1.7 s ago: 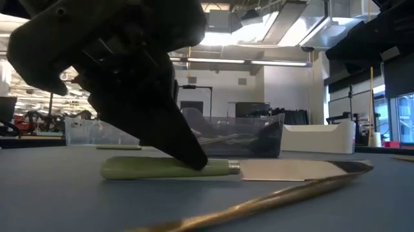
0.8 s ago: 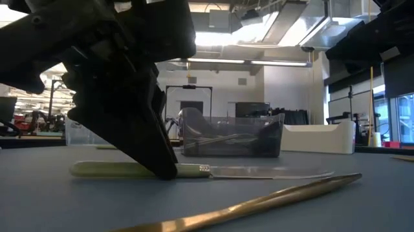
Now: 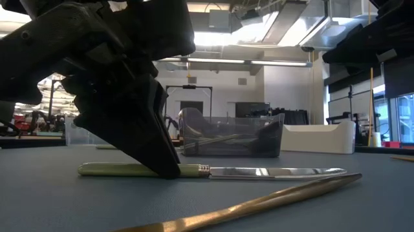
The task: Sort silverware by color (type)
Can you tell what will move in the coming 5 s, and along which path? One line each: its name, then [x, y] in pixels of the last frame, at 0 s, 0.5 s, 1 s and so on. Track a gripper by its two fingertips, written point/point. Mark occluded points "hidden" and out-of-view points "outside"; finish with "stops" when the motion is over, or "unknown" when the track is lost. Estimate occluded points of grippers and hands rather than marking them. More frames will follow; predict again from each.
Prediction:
green-handled knife: [211, 171] [167, 78] [140, 50] [119, 68] [106, 92] [101, 104] [110, 105] [105, 120] [103, 130] [103, 132] [103, 134]
robot's left gripper: [167, 177]/[165, 180] [155, 76]/[153, 74] [135, 33]/[135, 33] [115, 68]/[116, 68] [100, 93]/[102, 94] [96, 105]/[97, 106] [112, 102]/[113, 104] [101, 116]/[102, 118] [101, 116]/[102, 119] [139, 91]/[138, 89] [143, 117]/[142, 116]
robot's right gripper: [344, 46]/[326, 59] [334, 16]/[316, 31] [287, 27]/[284, 35] [263, 58]/[267, 60] [264, 71]/[269, 71] stops

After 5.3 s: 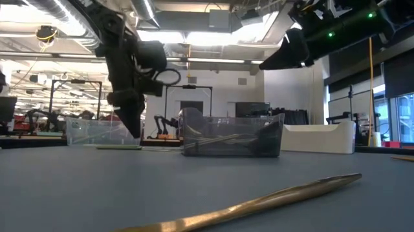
green-handled knife: [138, 148] [138, 148] [138, 148] [137, 141] [138, 115] [131, 84] [121, 108] [106, 130] [104, 133] stops
robot's left gripper: [139, 136]/[137, 137] [135, 148]/[134, 149] [131, 152]/[131, 153] [132, 148]/[131, 149] [136, 116]/[136, 116] [130, 84]/[130, 85] [120, 108]/[120, 109] [106, 123]/[107, 125] [121, 98]/[124, 99] [124, 96]/[125, 91] [48, 109]/[52, 107]
robot's right gripper: [261, 67]/[266, 68] [261, 67]/[266, 67] [261, 67]/[266, 68] [262, 69]/[266, 68] [260, 64]/[264, 64] [259, 63]/[263, 63] [258, 62]/[262, 63] [258, 62]/[262, 63] [258, 62]/[262, 63] [258, 62]/[262, 62] [255, 51]/[258, 52]

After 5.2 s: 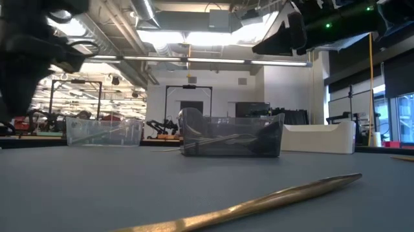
green-handled knife: hidden hidden hidden hidden [1, 150] [4, 152] [4, 152] [3, 153] [29, 118] [110, 70] [145, 81]
robot's left gripper: [16, 115]/[21, 114] outside outside outside outside outside outside outside outside [128, 61]/[127, 61] [157, 78]/[156, 79]
robot's right gripper: [254, 50]/[258, 52] [256, 55]/[256, 59] [256, 56]/[256, 60] [256, 56]/[256, 60] [256, 56]/[256, 60] [257, 59]/[257, 63] [257, 59]/[258, 63] [257, 58]/[257, 63] [257, 58]/[257, 63] [257, 59]/[258, 64] [263, 73]/[263, 77]

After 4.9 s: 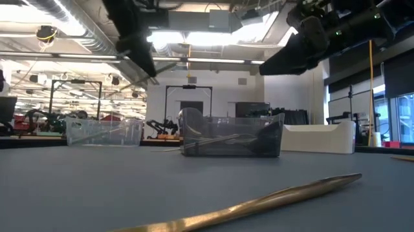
green-handled knife: [146, 78] [138, 93] [118, 114] [107, 129] stops
gold knife: [189, 150] [189, 150] [189, 150] [189, 150] [189, 150] [189, 150] [189, 150] [189, 150] [193, 148] [196, 123] [197, 82]
robot's left gripper: [154, 74]/[153, 75] [152, 87]/[152, 88] [131, 109]/[132, 110] [126, 108]/[128, 111] [168, 89]/[172, 87] [190, 122]/[195, 120] [196, 143]/[201, 142] [188, 151]/[192, 152] [189, 151]/[190, 151] [191, 121]/[192, 121] [212, 54]/[213, 54]
robot's right gripper: [261, 69]/[261, 73] [269, 85]/[270, 89] [274, 93]/[275, 97] [274, 93]/[275, 97] [273, 92]/[274, 96] [271, 89]/[272, 93] [271, 89]/[273, 93] [271, 89]/[273, 93] [271, 89]/[273, 93] [271, 88]/[272, 92] [259, 64]/[261, 71]

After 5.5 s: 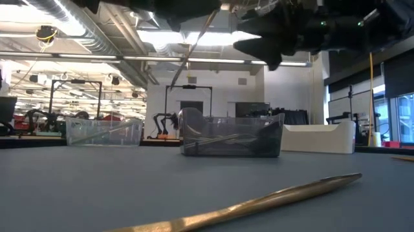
gold knife: [197, 41] [203, 44] [202, 41] [234, 14] [274, 61] [307, 104] [309, 130] [310, 135] stops
robot's left gripper: [218, 5]/[218, 3] outside outside [196, 37]/[196, 34] [188, 55]/[189, 53] [187, 56]/[189, 54] [188, 56]/[189, 54] [190, 61]/[189, 57] [174, 75]/[169, 67] [168, 30]/[155, 5] outside
robot's right gripper: [238, 31]/[235, 47] [201, 16]/[200, 35] [200, 21]/[200, 22] [224, 25]/[224, 26] [287, 57]/[287, 57] [306, 106]/[306, 106] [312, 122]/[316, 121] [284, 87]/[288, 91] [329, 28]/[296, 50] [358, 98]/[309, 111] [392, 72]/[324, 94]

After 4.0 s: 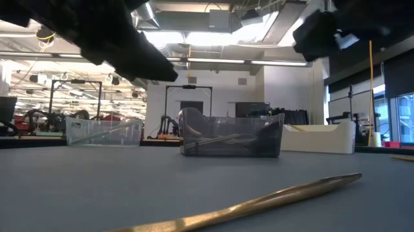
gold knife: [234, 211] [234, 211] [234, 211] [234, 211] [234, 211] [208, 205] [196, 200] [224, 181] [256, 129] [275, 87] [287, 87]
robot's left gripper: [174, 75]/[169, 67] [168, 30]/[155, 5] outside outside [164, 1]/outside outside outside outside outside [162, 32]/[139, 20] [157, 51]/[147, 44]
robot's right gripper: [329, 28]/[296, 50] [358, 98]/[309, 111] [392, 72]/[324, 94] [359, 125]/[309, 129] [322, 209]/[276, 191] outside outside/[283, 231] [283, 175]/[281, 174] [274, 127]/[272, 126] [277, 85]/[277, 85] [279, 85]/[279, 85]

